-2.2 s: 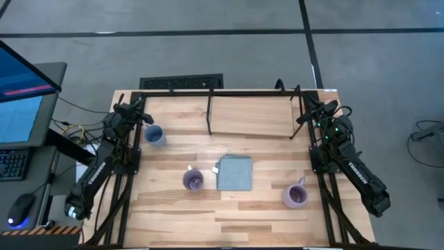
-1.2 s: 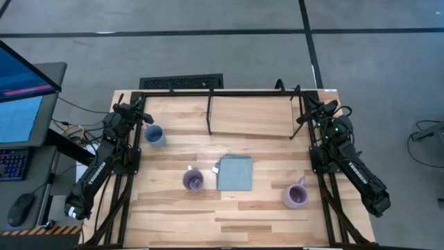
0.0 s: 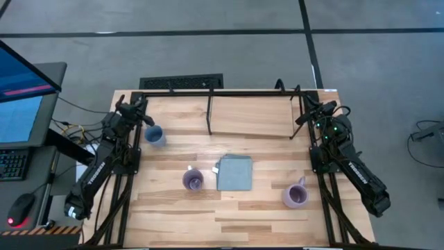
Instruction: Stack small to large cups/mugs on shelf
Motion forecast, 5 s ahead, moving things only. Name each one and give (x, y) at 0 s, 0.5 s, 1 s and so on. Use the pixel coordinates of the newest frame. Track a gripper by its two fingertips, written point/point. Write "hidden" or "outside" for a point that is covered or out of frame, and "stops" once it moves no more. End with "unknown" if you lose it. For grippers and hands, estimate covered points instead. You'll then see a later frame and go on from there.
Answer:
robot's left gripper: (148, 100)/(148, 100) (158, 107)/(158, 107) (158, 109)/(158, 109) (159, 104)/(159, 104) (160, 102)/(160, 102) (163, 116)/(163, 116) (163, 118)/(163, 118) (161, 115)/(161, 115) (161, 114)/(161, 114) (160, 112)/(161, 116) (159, 110)/(162, 117)

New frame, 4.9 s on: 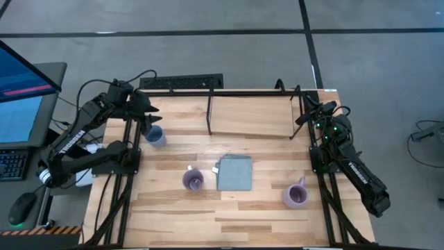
robot's left gripper: (159, 110)/(162, 118) (159, 111)/(162, 118) (160, 111)/(162, 119) (161, 129)/(161, 138) (155, 135)/(153, 143) (154, 134)/(153, 143) (150, 136)/(147, 144) (151, 139)/(148, 146) (147, 145)/(144, 150) (150, 143)/(147, 148) (152, 140)/(150, 145)

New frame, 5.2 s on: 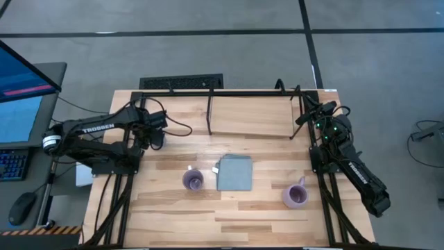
blue mug: (155, 136) (155, 136) (155, 136) (155, 136) (155, 136) (155, 136) hidden hidden hidden (173, 123) (187, 106)
robot's left gripper: (151, 141)/(148, 146) (150, 141)/(148, 145) (150, 142)/(149, 145) (149, 144)/(149, 146) (150, 144)/(150, 145) (153, 143)/(153, 144) (160, 143)/(160, 143) (161, 142)/(161, 142) (164, 141)/(164, 142) (173, 132)/(173, 132) (185, 108)/(185, 108)

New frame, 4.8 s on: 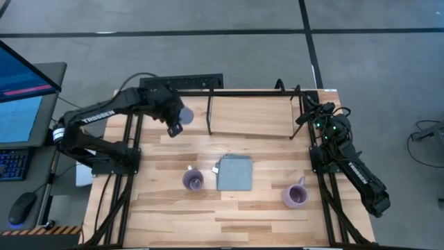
blue mug: (182, 115) (193, 92) (215, 83) (232, 89) (234, 94) (232, 99) (232, 107) (227, 113) stops
robot's left gripper: (181, 118)/(181, 119) (188, 97)/(188, 97) (212, 88)/(212, 88) (231, 92)/(231, 92) (236, 95)/(236, 95) (237, 99)/(237, 99) (241, 107)/(241, 107) (234, 112)/(234, 112) stops

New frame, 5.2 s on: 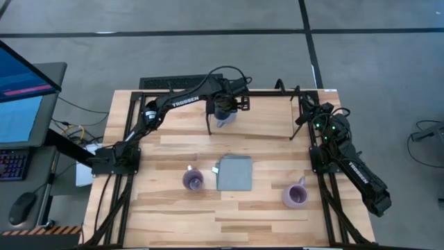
robot's left gripper: (233, 111)/(233, 111) (234, 110)/(235, 110) (237, 110)/(238, 109) (236, 109)/(238, 109) (237, 109)/(238, 109) (237, 109)/(238, 109) (235, 109)/(236, 109) (236, 109)/(237, 109) (234, 110)/(234, 110) (233, 114)/(233, 114) (227, 120)/(227, 120)

